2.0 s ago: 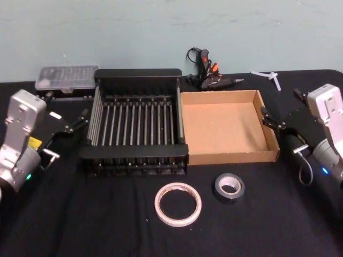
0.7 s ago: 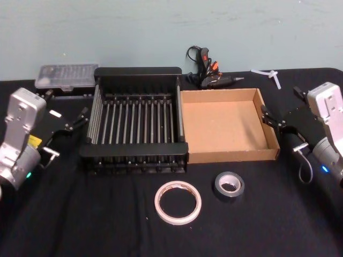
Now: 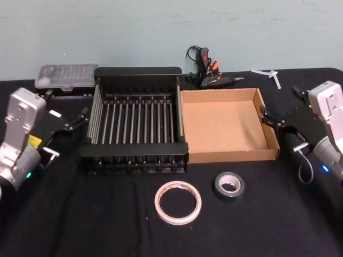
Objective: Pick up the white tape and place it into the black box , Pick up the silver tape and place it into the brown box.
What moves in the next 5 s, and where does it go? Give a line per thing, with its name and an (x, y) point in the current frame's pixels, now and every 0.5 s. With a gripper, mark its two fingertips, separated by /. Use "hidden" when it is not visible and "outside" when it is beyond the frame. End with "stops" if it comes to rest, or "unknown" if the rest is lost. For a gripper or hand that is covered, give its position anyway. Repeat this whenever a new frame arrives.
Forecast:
robot's right gripper: (262, 103)/(293, 87) (264, 109)/(294, 93) (262, 118)/(292, 103) (254, 130)/(284, 115) (247, 142)/(276, 126) (237, 159)/(264, 142) (232, 172)/(258, 154) (228, 176)/(253, 158) (226, 178)/(251, 160) (226, 178)/(251, 160) (228, 176)/(249, 161)

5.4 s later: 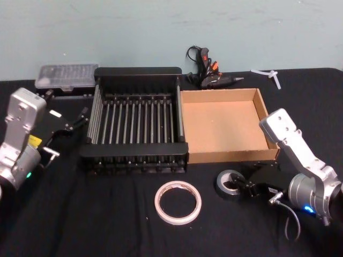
silver tape roll: (230, 185) (234, 183) (233, 179) (232, 159) (231, 129) (229, 113) (227, 112) (226, 116) (226, 118) (226, 121) (226, 121)
robot's right gripper: (233, 173)/(245, 164) (238, 170)/(242, 167) (237, 166)/(241, 164) (237, 144)/(241, 141) (239, 112)/(243, 109) (235, 94)/(239, 92) (231, 97)/(235, 95) (231, 102)/(235, 100) (227, 104)/(238, 97) (221, 107)/(243, 94) (220, 108)/(245, 93)

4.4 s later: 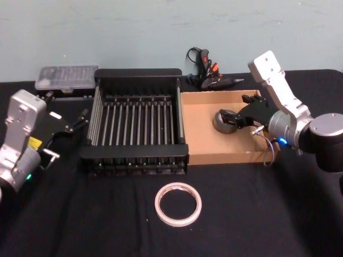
robot's right gripper: (222, 107)/(242, 94) (220, 108)/(245, 93) (223, 109)/(249, 94) (223, 129)/(249, 112) (209, 156)/(235, 137) (191, 180)/(216, 158) (182, 193)/(206, 171) (177, 198)/(200, 175) (175, 200)/(198, 178) stops

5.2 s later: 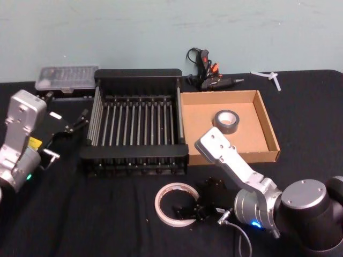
white tape roll: (178, 204) (177, 205) (176, 212) (177, 212) (173, 202) (171, 174) (170, 132) (161, 103) (152, 95) (147, 100) (148, 110)
robot's right gripper: (175, 202)/(197, 180) (179, 196)/(192, 184) (185, 192)/(188, 189) (186, 191)/(188, 188) (181, 182)/(184, 179) (180, 153)/(183, 150) (181, 112)/(184, 109) (173, 85)/(176, 82) (162, 77)/(165, 74) (157, 85)/(160, 83) (156, 87)/(159, 85)

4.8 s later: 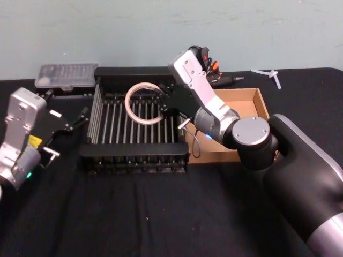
white tape roll: (146, 103) (152, 119) (154, 122) stops
robot's right gripper: (156, 87)/(159, 85) (154, 88)/(161, 82) (147, 93)/(166, 78) (144, 95)/(169, 75) (170, 78)/(197, 60) (215, 74)/(245, 59) (241, 91)/(271, 78) (243, 96)/(273, 84) stops

